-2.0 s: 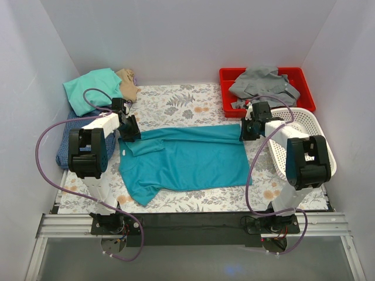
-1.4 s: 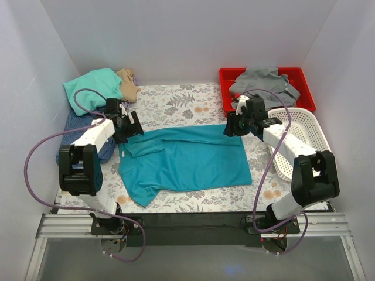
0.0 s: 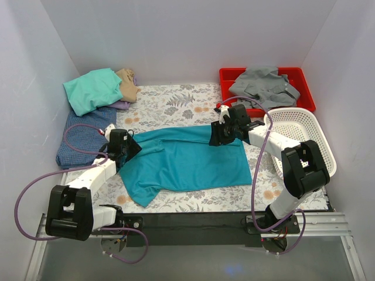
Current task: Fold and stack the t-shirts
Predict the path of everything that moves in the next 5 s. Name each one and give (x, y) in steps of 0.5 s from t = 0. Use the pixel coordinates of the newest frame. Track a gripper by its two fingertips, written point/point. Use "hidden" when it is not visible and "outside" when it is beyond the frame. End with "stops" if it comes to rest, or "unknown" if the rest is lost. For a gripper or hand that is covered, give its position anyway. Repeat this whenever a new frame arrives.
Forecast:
robot's left gripper: (132, 153)/(139, 146) (137, 149)/(138, 148) (135, 134)/(136, 133) (127, 157)/(138, 149) (126, 154)/(138, 145) (129, 151)/(141, 143) stops
robot's right gripper: (209, 144)/(216, 142) (209, 144)/(216, 142) (210, 147)/(216, 145) (209, 147)/(215, 145) (185, 147)/(190, 146) (156, 149)/(161, 147) (153, 147)/(159, 147) (155, 149)/(160, 148) (158, 149)/(158, 149) (158, 153)/(158, 153) (154, 152)/(158, 151)

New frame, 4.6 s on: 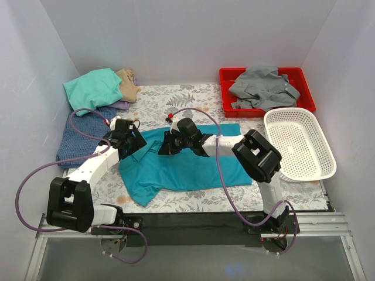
robot's left gripper: (130, 152)/(143, 143) (130, 152)/(143, 144) (130, 152)/(143, 144) (129, 152)/(143, 144) (129, 152)/(143, 144) (129, 153)/(143, 145) (131, 145)/(145, 139) (129, 143)/(142, 137) (129, 141)/(142, 136) (134, 139)/(147, 133) (139, 140)/(152, 135)
robot's right gripper: (158, 153)/(159, 153) (153, 150)/(157, 149) (154, 148)/(159, 147) (156, 146)/(156, 146) (156, 147)/(156, 147) (158, 153)/(158, 153) (157, 148)/(157, 148) (158, 153)/(158, 153) (171, 153)/(175, 151) (200, 132)/(204, 131) (210, 134)/(214, 133)

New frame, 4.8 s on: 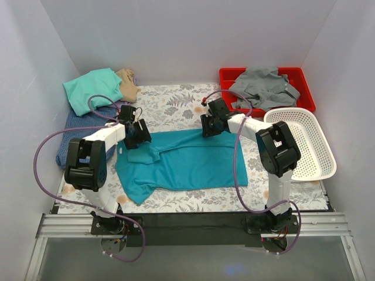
teal t-shirt: (178, 160) (179, 148) (179, 148) (180, 146) (180, 146) (180, 146) (180, 146) (180, 146) (182, 146) (186, 146) (185, 142)
robot's left gripper: (137, 147)/(150, 141) (142, 130)/(154, 125) (136, 128)/(149, 123) (132, 159)/(147, 151) (139, 177)/(151, 169) (133, 184)/(144, 172) (130, 183)/(139, 171) (132, 174)/(133, 172) (135, 160)/(135, 159) (135, 156)/(136, 155) (132, 146)/(133, 145)
robot's right gripper: (204, 136)/(208, 135) (212, 129)/(217, 128) (213, 124)/(218, 123) (222, 150)/(227, 149) (221, 165)/(225, 165) (220, 165)/(225, 164) (220, 165)/(224, 163) (224, 166)/(229, 165) (220, 161)/(225, 160) (225, 163)/(230, 163) (231, 166)/(236, 166)

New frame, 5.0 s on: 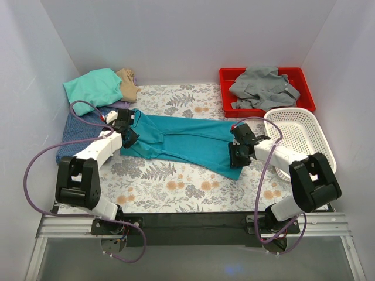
robot's left gripper: (131, 142)/(132, 141) (132, 141)/(142, 134) (133, 134)/(143, 127) (134, 133)/(144, 126) (134, 134)/(144, 127) (133, 134)/(144, 128) (131, 133)/(142, 126) (131, 134)/(141, 127) (133, 134)/(143, 128) (132, 142)/(142, 134) (121, 137)/(131, 129)
robot's right gripper: (231, 167)/(237, 166) (230, 160)/(236, 159) (233, 174)/(241, 176) (234, 177)/(241, 180) (236, 177)/(236, 177) (237, 160)/(237, 160) (243, 155)/(243, 155) (242, 146)/(247, 147) (218, 133)/(224, 133) (173, 145)/(178, 144) (157, 154)/(163, 152)

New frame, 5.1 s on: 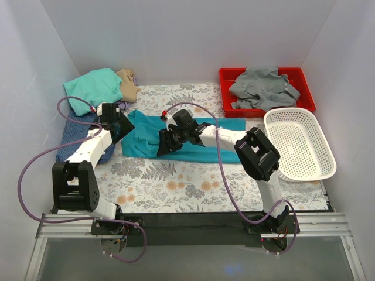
robot's right gripper: (157, 154)/(163, 152) (152, 156)/(158, 153) (160, 160)/(165, 154) (152, 164)/(154, 156) (157, 166)/(159, 157) (154, 161)/(156, 153) (155, 158)/(157, 149) (154, 155)/(155, 146) (154, 159)/(156, 150) (152, 156)/(154, 149) (153, 156)/(154, 150)

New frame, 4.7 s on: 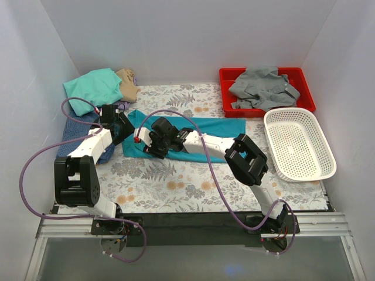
teal t-shirt: (183, 138) (183, 138) (183, 138) (183, 138) (183, 138) (183, 138) (183, 138) (184, 139) (184, 146) (172, 156) (172, 153)
robot's left gripper: (123, 139)/(133, 132) (124, 139)/(134, 132) (124, 139)/(134, 132) (124, 139)/(134, 132) (124, 140)/(134, 132) (130, 138)/(139, 131) (153, 129)/(159, 122) (155, 136)/(160, 129) (156, 122)/(162, 116) (177, 109)/(183, 105) (187, 108)/(193, 103)
robot's right gripper: (152, 156)/(154, 149) (153, 156)/(154, 150) (155, 157)/(155, 155) (155, 148)/(156, 148) (156, 131)/(157, 129) (170, 128)/(175, 121) (204, 119)/(210, 113) (212, 133)/(218, 129) (207, 154)/(213, 150) (184, 179)/(189, 174) (176, 175)/(181, 169)

